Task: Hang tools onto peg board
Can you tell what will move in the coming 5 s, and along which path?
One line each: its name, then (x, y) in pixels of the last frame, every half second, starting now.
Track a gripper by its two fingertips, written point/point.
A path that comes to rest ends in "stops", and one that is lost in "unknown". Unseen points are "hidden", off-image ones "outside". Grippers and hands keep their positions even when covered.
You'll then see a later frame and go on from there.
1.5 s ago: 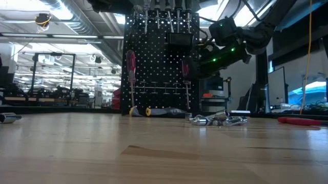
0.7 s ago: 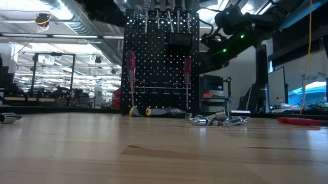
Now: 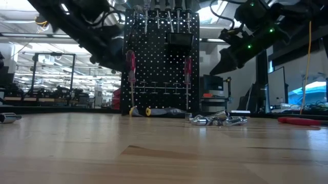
robot's left gripper: (125, 70)/(130, 70) (126, 71)/(132, 71) (128, 67)/(135, 67) (137, 73)/(143, 72) (133, 51)/(138, 49) (123, 31)/(123, 25) (119, 50)/(116, 44) (118, 67)/(115, 61) (117, 70)/(114, 63) (116, 72)/(113, 65) (118, 68)/(115, 61)
robot's right gripper: (210, 74)/(210, 74) (209, 72)/(209, 72) (209, 72)/(209, 72) (209, 72)/(209, 72) (209, 72)/(209, 72) (212, 73)/(212, 73) (225, 77)/(226, 78) (264, 85)/(266, 87) (276, 79)/(277, 85) outside outside

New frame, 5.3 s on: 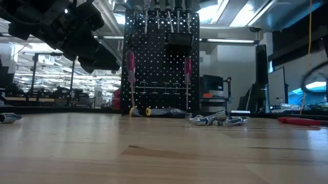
black-handled screwdriver: hidden hidden hidden hidden hidden (317, 102) (257, 52) (187, 34) (159, 47) (147, 54) (140, 58)
robot's left gripper: (118, 68)/(115, 62) (118, 68)/(115, 62) (118, 68)/(115, 61) (117, 69)/(114, 63) (117, 70)/(114, 64) (117, 70)/(114, 63) (118, 68)/(116, 61) (118, 69)/(116, 62) (118, 69)/(116, 62) (117, 73)/(115, 67) (117, 74)/(114, 69)
robot's right gripper: outside outside outside outside outside outside/(319, 102) (247, 46)/(242, 43) (178, 18)/(180, 19) (153, 28)/(157, 28) (137, 38)/(142, 38) (136, 48)/(141, 47)

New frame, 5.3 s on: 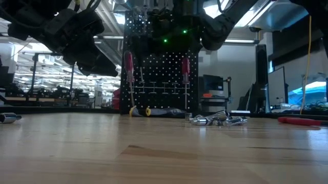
black-handled screwdriver: (140, 59) (139, 58) (142, 55) (145, 52) (145, 48) (142, 46) (140, 45) (140, 44) (140, 40) (141, 43) (142, 51)
robot's left gripper: (116, 75)/(114, 69) (117, 72)/(114, 67) (117, 16)/(114, 7) (133, 4)/(136, 2) (132, 29)/(140, 21) (133, 30)/(142, 23) (136, 26)/(142, 21) (138, 23)/(142, 20) (138, 19)/(142, 17) (139, 32)/(143, 31) (149, 29)/(153, 29)
robot's right gripper: (136, 48)/(141, 48) (134, 46)/(139, 46) (129, 33)/(134, 33) (139, 42)/(143, 39) (138, 39)/(142, 36) (133, 32)/(139, 32) (132, 28)/(138, 29) (135, 24)/(144, 26) (191, 21)/(193, 20) (225, 58)/(230, 55) (225, 58)/(230, 56)

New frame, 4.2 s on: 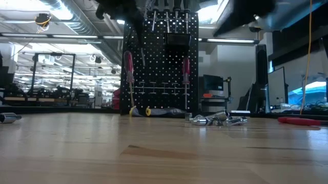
black-handled screwdriver: (140, 38) (141, 46) (142, 54) (143, 61) (144, 67) (145, 71) (145, 73) (144, 77) stops
chrome socket: (10, 118) (10, 118) (10, 118) (9, 118) (8, 118) (7, 118) (4, 118) (2, 117) stops
robot's left gripper: (139, 21)/(143, 20) (141, 36)/(145, 36) (148, 29)/(153, 30) (144, 47)/(149, 47) (145, 52)/(150, 52) (146, 59)/(151, 60) (146, 62)/(151, 63) (144, 65)/(151, 67) (142, 62)/(150, 64) (145, 55)/(153, 57) (146, 50)/(152, 49)
robot's right gripper: (213, 36)/(215, 34) (224, 58)/(230, 56) stops

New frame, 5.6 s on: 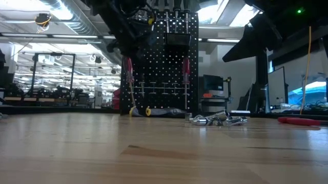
large red-handled screwdriver: (303, 122) (303, 122) (303, 122) (303, 122) (303, 122) (303, 122) (303, 122) (305, 122) (306, 122) (300, 121) (291, 119)
red-handled tool: (286, 120) (286, 120) (286, 120) (286, 120) (286, 120) (286, 120) (286, 120) (286, 120) (286, 120) (282, 120) (275, 120)
robot's left gripper: (143, 62)/(144, 62) (146, 59)/(147, 59) (151, 26)/(152, 25) (136, 60)/(137, 59) (127, 70)/(127, 70) (125, 69)/(125, 68) stops
robot's right gripper: (224, 59)/(229, 58) (224, 59)/(229, 58) (224, 60)/(229, 58) (222, 58)/(228, 57) (210, 61)/(215, 63) (271, 81)/(273, 78) (298, 107)/(299, 102) (297, 121)/(300, 115) (297, 127)/(301, 123) (296, 127)/(297, 124) (266, 110)/(267, 110)

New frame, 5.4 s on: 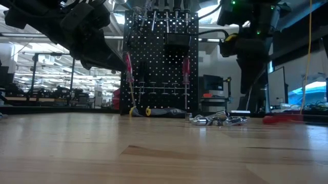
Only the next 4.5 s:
large red-handled screwdriver: (284, 118) (284, 122) (284, 122) (284, 122) (276, 114) (256, 95) (218, 42) (211, 13) (207, 8) (204, 4)
robot's left gripper: (124, 69)/(125, 68) (124, 69)/(125, 68) (124, 70)/(124, 69) (123, 71)/(123, 71) (123, 71)/(123, 71) (123, 71)/(123, 70) (131, 63)/(131, 62) (168, 37)/(169, 31) (201, 31)/(203, 33) (203, 29)/(203, 30)
robot's right gripper: (242, 92)/(243, 93) (266, 93)/(267, 95) (275, 112)/(275, 114) (274, 125)/(276, 126) (271, 126)/(272, 126) (246, 95)/(247, 97) (212, 33)/(210, 42) outside/(202, 3) outside outside

